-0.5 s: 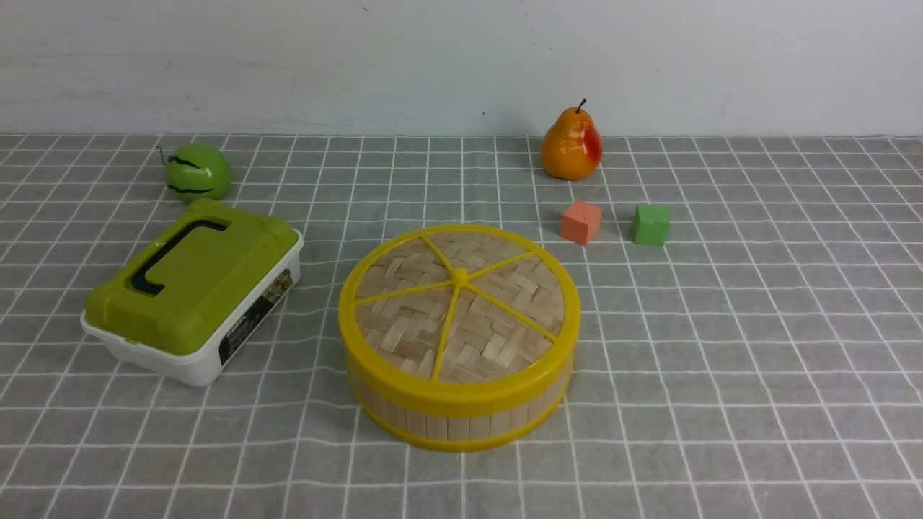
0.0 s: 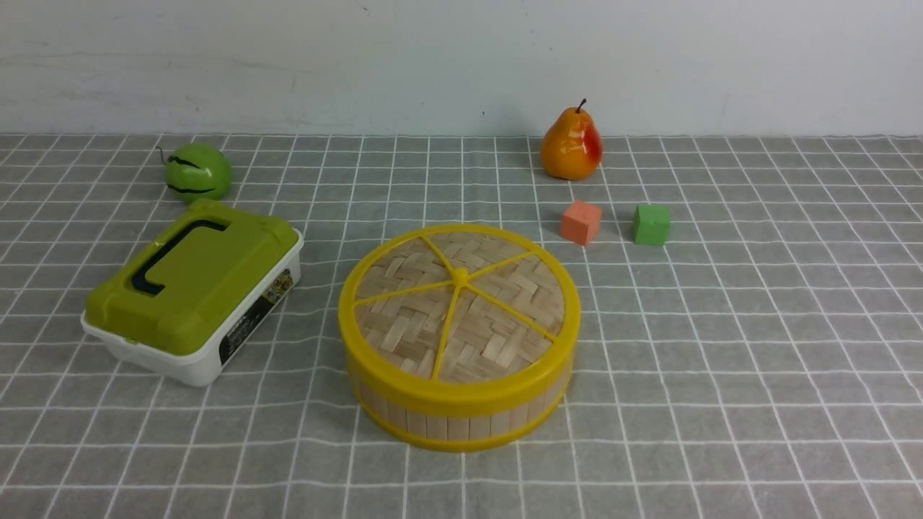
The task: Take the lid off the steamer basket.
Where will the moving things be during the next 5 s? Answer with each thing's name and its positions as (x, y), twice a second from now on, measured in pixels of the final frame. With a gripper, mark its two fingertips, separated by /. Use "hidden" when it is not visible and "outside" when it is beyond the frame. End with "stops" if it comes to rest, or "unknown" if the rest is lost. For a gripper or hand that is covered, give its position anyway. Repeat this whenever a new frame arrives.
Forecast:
yellow-rimmed woven steamer lid: (460, 313) (460, 313) (460, 313) (460, 313) (460, 313) (460, 313) (460, 313) (460, 313) (462, 309) (516, 292) (754, 277)
robot's right gripper: outside outside outside outside outside outside (692, 219)/(694, 217) (455, 256)/(492, 231) (447, 290)/(474, 271) (485, 207)/(494, 201) (772, 162)/(784, 157)

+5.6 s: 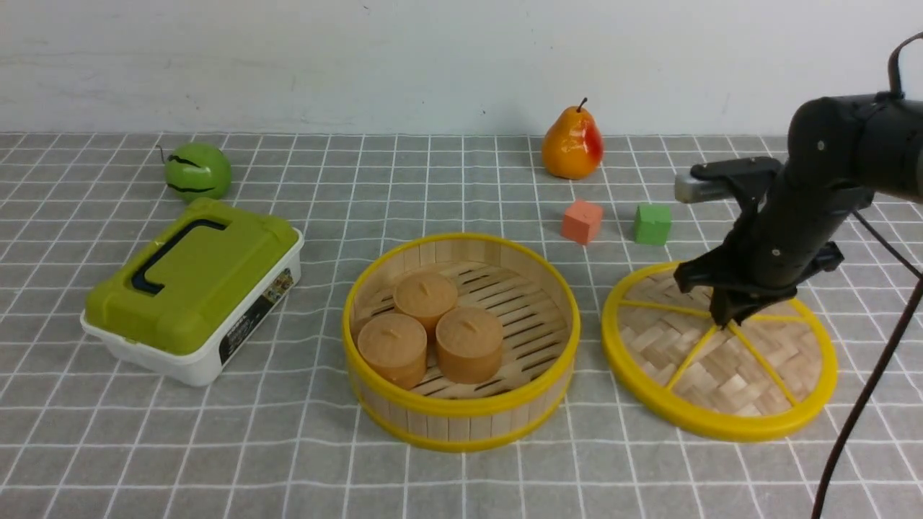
robot's right gripper: (722, 307)/(732, 306) (731, 238)/(786, 227) outside outside outside outside outside outside stops

